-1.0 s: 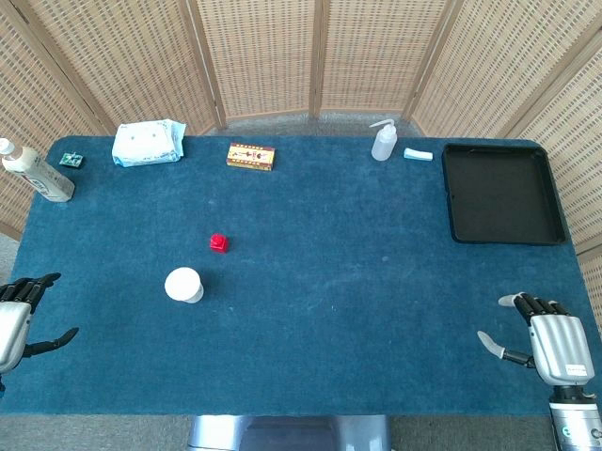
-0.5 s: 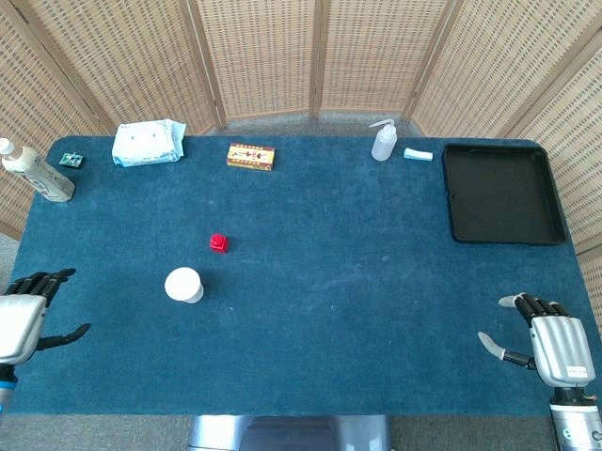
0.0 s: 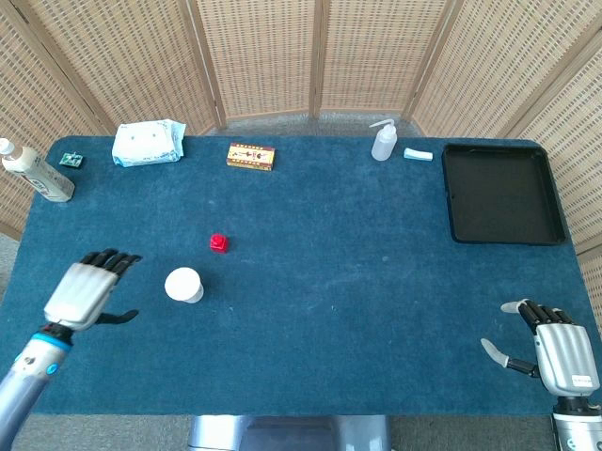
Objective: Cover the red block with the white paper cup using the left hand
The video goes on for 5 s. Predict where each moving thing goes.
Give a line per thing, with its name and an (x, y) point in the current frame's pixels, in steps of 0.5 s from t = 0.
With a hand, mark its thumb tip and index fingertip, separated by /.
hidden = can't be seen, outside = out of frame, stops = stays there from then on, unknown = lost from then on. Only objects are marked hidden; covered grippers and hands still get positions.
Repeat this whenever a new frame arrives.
white paper cup: (185, 286) (185, 286) (185, 286) (185, 286) (189, 286) (182, 279) (177, 270) (179, 267) (178, 271) (177, 272) (183, 267)
left robot hand: (137, 312)/(142, 257) (171, 313)/(183, 263) (188, 308)/(200, 265) (187, 302)/(198, 268) (188, 299)/(195, 269) (183, 296)/(184, 257) (174, 295)/(178, 248) (165, 286)/(179, 247) (174, 287)/(193, 252) (182, 288)/(200, 258) (186, 281)/(201, 253)
right robot hand: (482, 339)/(501, 307) (495, 339)/(516, 308) (505, 340)/(527, 310) (507, 342)/(527, 313) (502, 342)/(522, 314) (499, 343)/(520, 315) (503, 344)/(523, 316) (508, 345)/(528, 317) (516, 346)/(536, 317) (523, 348)/(543, 319) (522, 347)/(542, 318)

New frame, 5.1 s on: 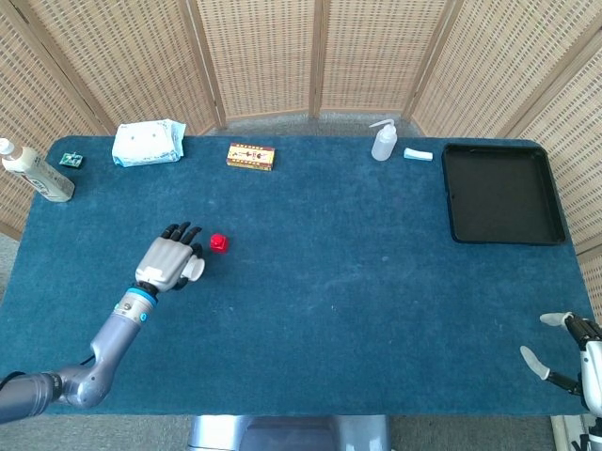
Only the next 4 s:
white paper cup: (184, 266) (202, 234) (212, 228) (214, 232) (213, 237) (216, 246) stops
left robot hand: (187, 279)/(201, 251) (204, 243)/(205, 215) (205, 231)/(205, 206) (209, 233)/(209, 210) (206, 240)/(203, 215) (198, 255)/(190, 196) (155, 279)/(145, 215) (101, 329)/(88, 262) (85, 339)/(69, 272)
right robot hand: (521, 347)/(541, 318) (516, 347)/(536, 318) (517, 348)/(536, 319) (521, 348)/(539, 319) (523, 348)/(541, 319) (524, 346)/(540, 317) (498, 339)/(517, 310) (469, 335)/(487, 304) (465, 338)/(483, 306)

